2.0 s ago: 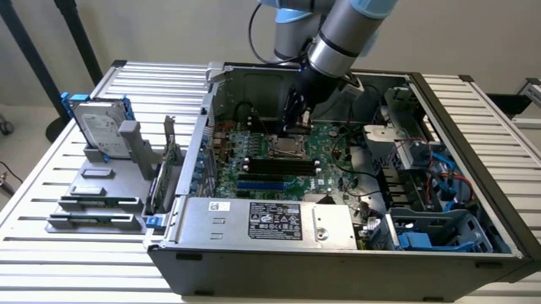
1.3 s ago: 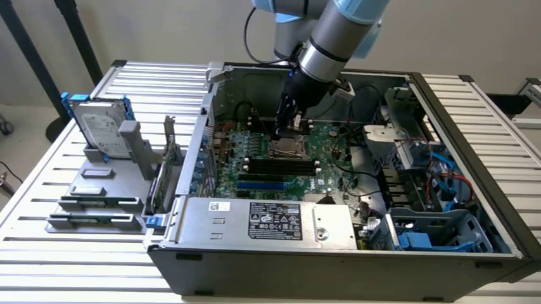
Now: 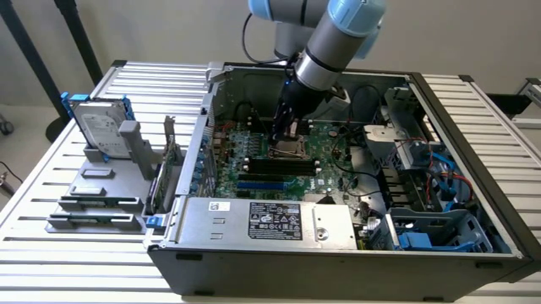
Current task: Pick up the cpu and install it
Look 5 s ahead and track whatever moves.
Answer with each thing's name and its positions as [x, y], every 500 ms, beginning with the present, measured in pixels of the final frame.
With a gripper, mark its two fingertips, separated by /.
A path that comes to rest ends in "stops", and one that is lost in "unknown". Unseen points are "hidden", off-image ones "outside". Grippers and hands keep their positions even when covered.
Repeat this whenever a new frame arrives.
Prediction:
gripper: [272, 145]/[272, 145] [271, 146]/[271, 146] [271, 146]/[271, 146] [271, 144]/[271, 144] [270, 142]/[270, 142] [266, 141]/[266, 141] [260, 140]/[260, 140] [258, 140]/[258, 140] stops

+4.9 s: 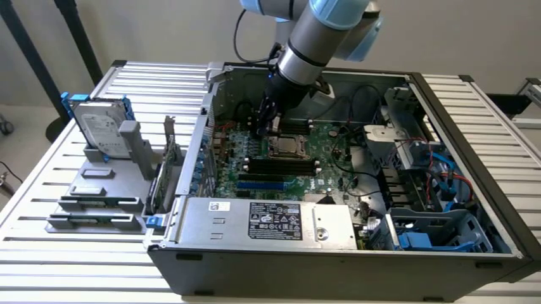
gripper: [256, 140]/[256, 140] [250, 137]/[250, 136] [247, 132]/[247, 132] [245, 129]/[245, 128] [246, 128]/[246, 128] [246, 128]/[246, 128] [246, 128]/[246, 128] [247, 126]/[248, 126] [249, 125]/[249, 125] stops

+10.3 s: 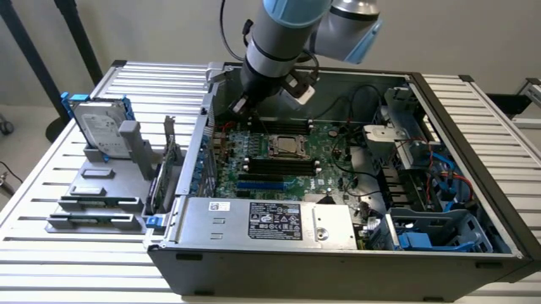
thin metal socket lever: [262, 123] [262, 123] [262, 123] [262, 123] [262, 123] [263, 122] [264, 122] [266, 121] [267, 121] [270, 121] [275, 123]
gripper: [248, 117]/[248, 116] [244, 117]/[245, 117] [244, 115]/[245, 115] [246, 114]/[247, 114] [249, 115]/[249, 115] [252, 116]/[252, 115] [254, 115]/[254, 115] [257, 115]/[257, 115] [259, 115]/[259, 115] [262, 115]/[262, 114] [266, 115]/[266, 115]

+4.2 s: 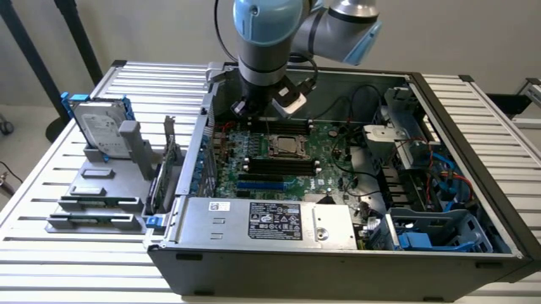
thin metal socket lever: [267, 121] [272, 122] [277, 123] [281, 124] stops
gripper: [260, 115]/[260, 115] [263, 115]/[263, 115] [267, 115]/[268, 115] [269, 116]/[270, 116] [269, 118]/[270, 118] [270, 121]/[270, 121] [271, 123]/[271, 123] [272, 126]/[272, 126] [272, 129]/[272, 129] stops

